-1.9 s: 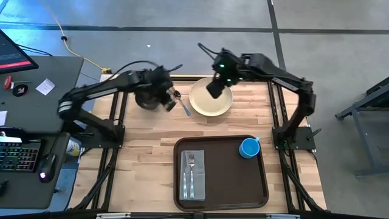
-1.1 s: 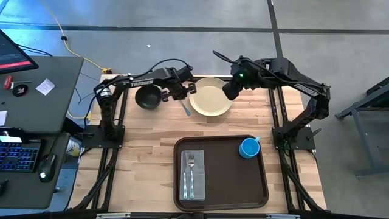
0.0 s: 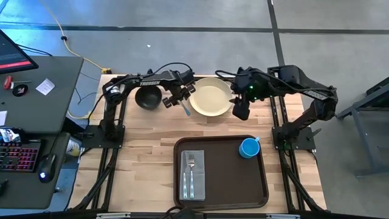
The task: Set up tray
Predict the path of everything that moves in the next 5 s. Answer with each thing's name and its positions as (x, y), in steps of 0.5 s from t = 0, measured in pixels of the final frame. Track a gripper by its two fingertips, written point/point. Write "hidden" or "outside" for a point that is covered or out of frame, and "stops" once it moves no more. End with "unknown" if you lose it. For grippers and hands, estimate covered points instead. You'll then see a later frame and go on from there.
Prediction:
spoon with light blue handle: (182, 103) (182, 103) (182, 102) (181, 102) (181, 108) (183, 114) (186, 120) (190, 133) (193, 152) (196, 163) (198, 173)
robot's left gripper: (179, 103)/(185, 99) (179, 104)/(183, 102) (179, 100)/(180, 100) (179, 101)/(180, 100) (179, 105)/(180, 105) (182, 111)/(183, 110) (184, 114)/(185, 114) (194, 128)/(195, 128) (195, 148)/(195, 148) (199, 166)/(200, 166) (200, 170)/(201, 170)
robot's right gripper: (230, 101)/(232, 94) (232, 95)/(235, 88) (232, 94)/(235, 88) (232, 93)/(235, 86) (231, 92)/(234, 87) (232, 94)/(234, 89) (239, 92)/(241, 87) (259, 85)/(261, 79) (267, 82)/(270, 78) (265, 90)/(268, 86) (262, 94)/(264, 90)

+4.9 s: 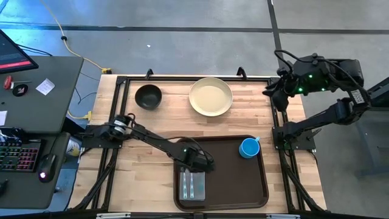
robot's left gripper: (200, 169)/(201, 169) (198, 170)/(199, 170) (198, 171)/(199, 171) (198, 174)/(199, 174) (198, 175)/(199, 175) (197, 175)/(200, 175) (198, 175)/(200, 175) (205, 159)/(208, 160) (209, 130)/(211, 132) (187, 102)/(187, 102) (169, 100)/(170, 103)
robot's right gripper: (262, 93)/(265, 89) (262, 93)/(264, 89) (262, 93)/(264, 89) (262, 93)/(264, 89) (262, 93)/(264, 89) (262, 93)/(264, 89) (262, 93)/(264, 89) (260, 94)/(262, 89) (252, 87)/(254, 82) (231, 86)/(234, 83) (215, 92)/(219, 89)

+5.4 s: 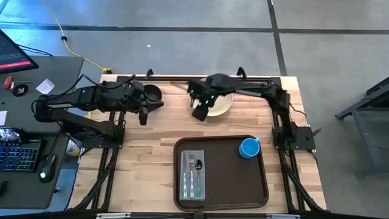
cream plate: (211, 97) (211, 97) (211, 97) (211, 97) (213, 97) (214, 108) (212, 127) (214, 142) (218, 157) (226, 171) (226, 173)
robot's left gripper: (164, 103)/(164, 104) (164, 103)/(164, 104) (166, 104)/(167, 104) (170, 110)/(171, 110) (171, 111)/(171, 112) (171, 110)/(171, 111) (171, 113)/(171, 114) stops
robot's right gripper: (201, 111)/(204, 105) (199, 110)/(201, 105) (206, 120)/(208, 114) (207, 118)/(208, 114) (209, 116)/(209, 116) (208, 121)/(208, 121) (205, 142)/(205, 142) (206, 156)/(206, 156) (214, 177)/(214, 177) (224, 191)/(224, 191) (226, 196)/(226, 196)

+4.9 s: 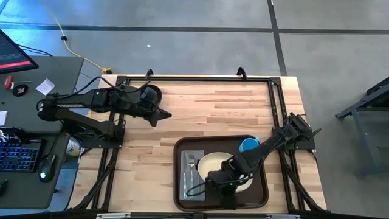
cream plate: (226, 173) (226, 175) (227, 176) (229, 179) (232, 181) (231, 179) (229, 176) stops
robot's left gripper: (171, 115)/(172, 116) (174, 123)/(175, 124) (174, 133)/(175, 134) (176, 132)/(176, 133) (176, 132)/(177, 133) (176, 132)/(177, 133) (176, 132)/(177, 133) (176, 131)/(176, 132) (175, 128)/(176, 129) (169, 112)/(169, 113) (149, 91)/(150, 92)
robot's right gripper: (225, 194)/(225, 194) (231, 202)/(231, 202) (233, 205)/(233, 205) (232, 209)/(232, 209) (236, 213)/(236, 213) (231, 206)/(231, 206) (227, 202)/(227, 202) (228, 207)/(229, 201) (231, 209)/(232, 200) (231, 193)/(233, 187) (220, 160)/(223, 156)

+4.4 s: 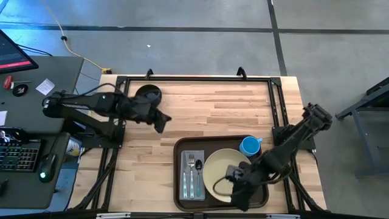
black bowl: (148, 97) (148, 97) (148, 97) (148, 97) (148, 97) (148, 97) (148, 97) (147, 96) (150, 97) (159, 101) (172, 112)
robot's left gripper: (171, 119)/(172, 119) (152, 93)/(153, 93) (146, 89)/(151, 94) (150, 95)/(154, 100) (154, 95)/(158, 100) (154, 97)/(158, 101) (155, 99)/(159, 103) (156, 100)/(160, 104) (158, 99)/(158, 100) (159, 105)/(159, 105) (181, 125)/(181, 126)
robot's right gripper: (231, 198)/(233, 190) (223, 167)/(225, 163) (217, 147)/(220, 144) (213, 145)/(215, 143) (220, 136)/(224, 132) (236, 125)/(240, 122) (242, 124)/(251, 117) (241, 123)/(250, 117) (241, 126)/(249, 119) (243, 126)/(250, 120) (254, 128)/(259, 123)

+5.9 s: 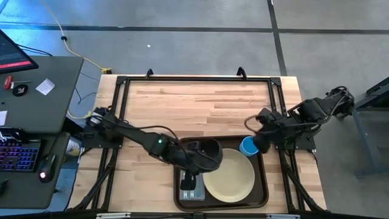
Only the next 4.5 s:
black bowl: (207, 154) (206, 151) (205, 150) (204, 150) (203, 150) (204, 149) (206, 146) (213, 156) (219, 166) (226, 176)
robot's left gripper: (204, 171)/(204, 172) (198, 165)/(198, 165) (195, 162)/(194, 163) (194, 162)/(194, 162) (193, 162)/(192, 163) (194, 160)/(193, 161) (196, 157)/(194, 159) (198, 151)/(195, 159) (188, 133)/(188, 144) (174, 118)/(176, 125)
robot's right gripper: (252, 138)/(255, 134) (223, 141)/(227, 137) (211, 144)/(217, 140) (215, 145)/(219, 142) (218, 139)/(222, 135) (214, 145)/(219, 141) (217, 139)/(217, 138) (222, 137)/(222, 137) (227, 154)/(227, 154) (225, 161)/(225, 161)

